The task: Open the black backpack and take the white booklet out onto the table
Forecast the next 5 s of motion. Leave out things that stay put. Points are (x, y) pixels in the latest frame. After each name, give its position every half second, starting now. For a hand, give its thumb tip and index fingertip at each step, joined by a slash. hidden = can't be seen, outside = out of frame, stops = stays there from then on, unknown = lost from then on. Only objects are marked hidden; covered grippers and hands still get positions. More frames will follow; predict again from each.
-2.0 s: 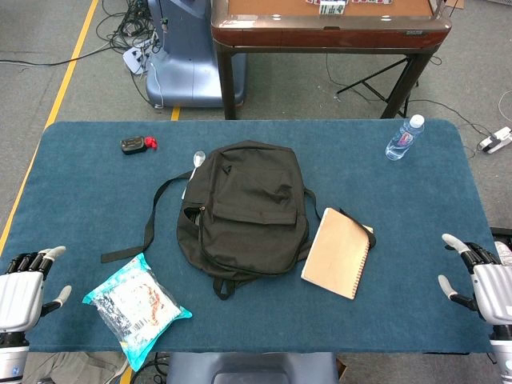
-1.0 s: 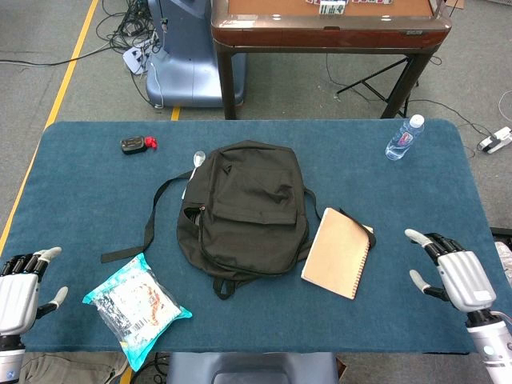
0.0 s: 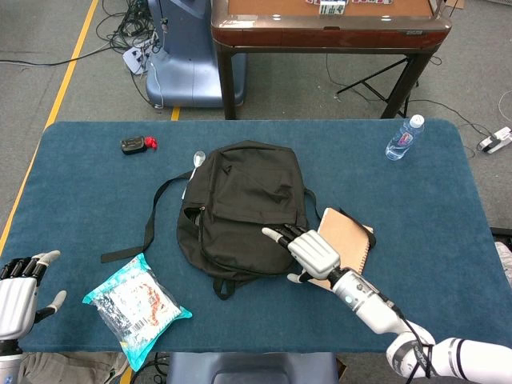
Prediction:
left robot hand: (64, 292)/(58, 253) (63, 292)/(58, 253) (62, 292)/(57, 252) (67, 288)/(63, 249) (80, 277)/(79, 238) (139, 258)/(148, 226) (190, 252)/(205, 227) (206, 243)/(223, 224) (208, 243)/(228, 224) (215, 241)/(234, 220) (216, 241)/(238, 220)
right robot hand: (289, 277)/(263, 230) (270, 276)/(243, 232) (264, 264)/(240, 219) (265, 243)/(249, 204) (264, 228)/(257, 209) (278, 202)/(274, 189) (289, 190)/(287, 177) (288, 193)/(285, 181) (290, 192)/(287, 180) stops

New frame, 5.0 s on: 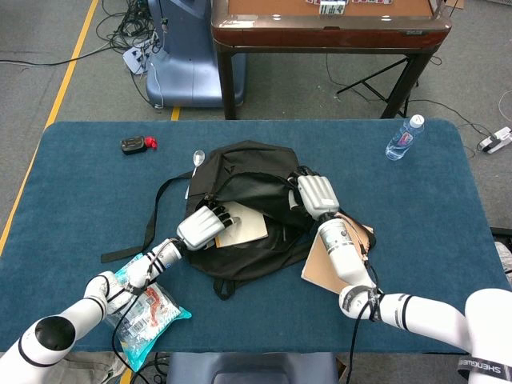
white booklet with yellow spine: (238, 219) (245, 222) (248, 219) (246, 217) (234, 219) (208, 216) (206, 218) (178, 194) (182, 187) (196, 201) (200, 230)
left robot hand: (216, 241)/(238, 220) (225, 243)/(247, 220) (229, 235)/(244, 216) (230, 227)/(237, 212) (216, 220)/(222, 209) (186, 212)/(194, 204) (182, 209)/(189, 199) (149, 187)/(155, 176) (163, 180)/(166, 167) (187, 196)/(191, 179) (209, 234)/(216, 200)
right robot hand: (290, 191)/(289, 179) (292, 191)/(291, 179) (294, 189)/(292, 177) (295, 188)/(294, 176) (296, 190)/(294, 178) (288, 200)/(286, 187) (281, 207)/(278, 194) (268, 239)/(256, 194) (292, 242)/(281, 190) (317, 239)/(309, 183) (342, 235)/(337, 180)

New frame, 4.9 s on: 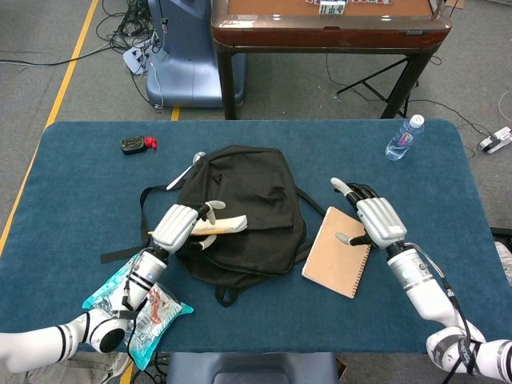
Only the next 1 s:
white booklet with yellow spine: (201, 226) (199, 246) (199, 246)
left robot hand: (214, 236)/(224, 205) (189, 226)/(185, 183) (124, 232)/(119, 191)
right robot hand: (337, 234)/(332, 179) (362, 236)/(359, 182) (396, 238)/(391, 207)

